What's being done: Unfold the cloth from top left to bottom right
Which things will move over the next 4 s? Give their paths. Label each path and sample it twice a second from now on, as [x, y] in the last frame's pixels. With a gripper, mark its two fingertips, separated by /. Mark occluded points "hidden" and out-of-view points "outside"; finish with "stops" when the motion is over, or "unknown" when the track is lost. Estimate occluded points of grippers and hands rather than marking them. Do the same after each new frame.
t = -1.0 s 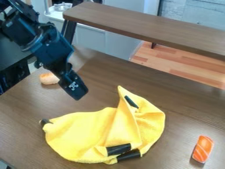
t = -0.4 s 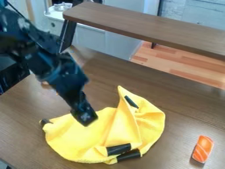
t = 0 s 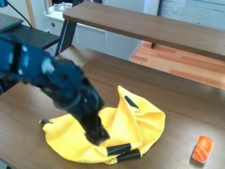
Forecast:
yellow cloth with black tape: [109, 131] [109, 131] [109, 131] [109, 131] [107, 128] [108, 124] [103, 118] [93, 114] [88, 113]
red toy chili pepper: hidden hidden hidden hidden [117, 134] [117, 134] [116, 133] [113, 129] [110, 126]
black robot gripper: [98, 145]/[103, 138] [109, 155]/[112, 142] [120, 163]/[117, 145] [122, 165]/[118, 148] [117, 149]/[113, 140] [114, 109]/[103, 106] [106, 78]/[92, 79] [97, 66]/[81, 68] [89, 66]/[73, 70]

